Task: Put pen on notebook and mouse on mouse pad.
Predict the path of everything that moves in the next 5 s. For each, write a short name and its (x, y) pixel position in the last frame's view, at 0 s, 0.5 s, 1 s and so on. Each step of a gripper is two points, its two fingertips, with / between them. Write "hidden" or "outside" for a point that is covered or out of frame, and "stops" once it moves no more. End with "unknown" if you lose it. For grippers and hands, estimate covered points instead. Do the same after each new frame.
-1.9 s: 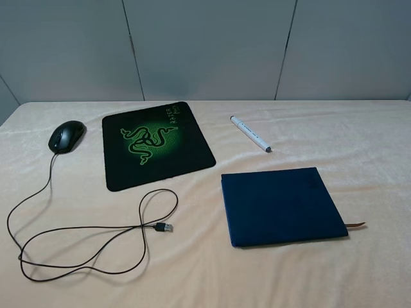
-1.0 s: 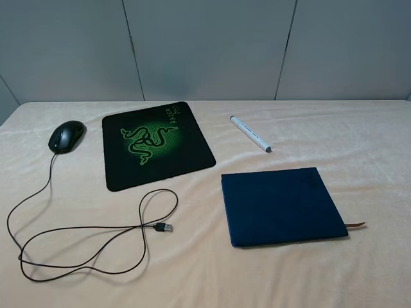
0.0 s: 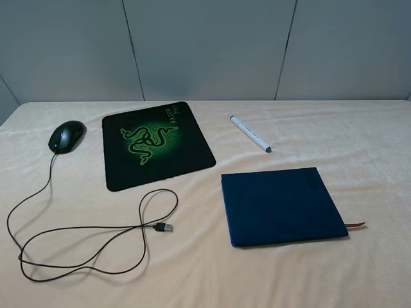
right gripper: outside outside outside outside outside (240, 118)/(258, 107) (239, 135)/(256, 124) (238, 146)/(255, 134) (243, 145)/(254, 136) (249, 142)/(253, 137) (253, 136)/(256, 131)

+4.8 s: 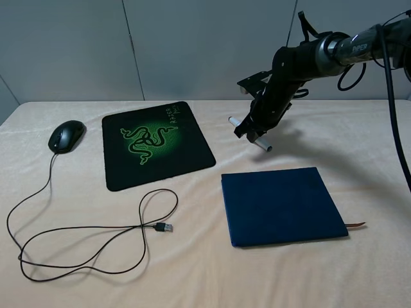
white marker pen: (250, 133) (257, 120) (273, 117) (292, 119) (283, 173) (287, 194) (287, 198) stops
right gripper: (250, 141)/(254, 137) (257, 127)/(261, 122) (272, 125)/(277, 119) (291, 127)/(297, 119) (277, 184)/(284, 175) (284, 213)/(291, 200) (285, 221)/(292, 206) (283, 220)/(294, 205) (280, 219)/(297, 204) (293, 198)/(315, 191) (339, 190)/(358, 175)

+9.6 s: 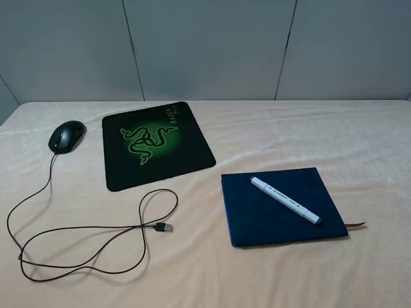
left gripper: outside outside outside (0, 90)/(35, 94) (10, 105)/(46, 107) (20, 120)/(57, 121) (30, 135)/(68, 135) (37, 138)/(75, 138) (44, 140)/(82, 140) (50, 141)/(84, 141) (53, 141)/(79, 142)

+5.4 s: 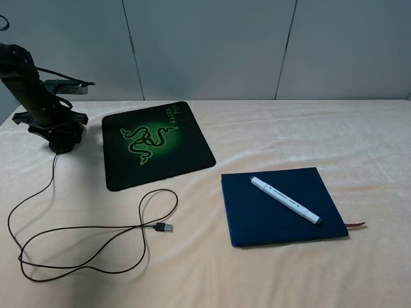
black wired mouse: (66, 137) (86, 123) (107, 109) (137, 121) (147, 134) (149, 139) stops
left gripper: (53, 141)/(79, 142) (73, 126)/(99, 128) (92, 111)/(119, 115) (123, 121)/(148, 129) (133, 133)/(158, 143) (133, 134)/(159, 144) (124, 127)/(156, 139) (116, 120)/(154, 134) (86, 95)/(130, 111) (50, 66)/(101, 82) (0, 45)/(62, 58)

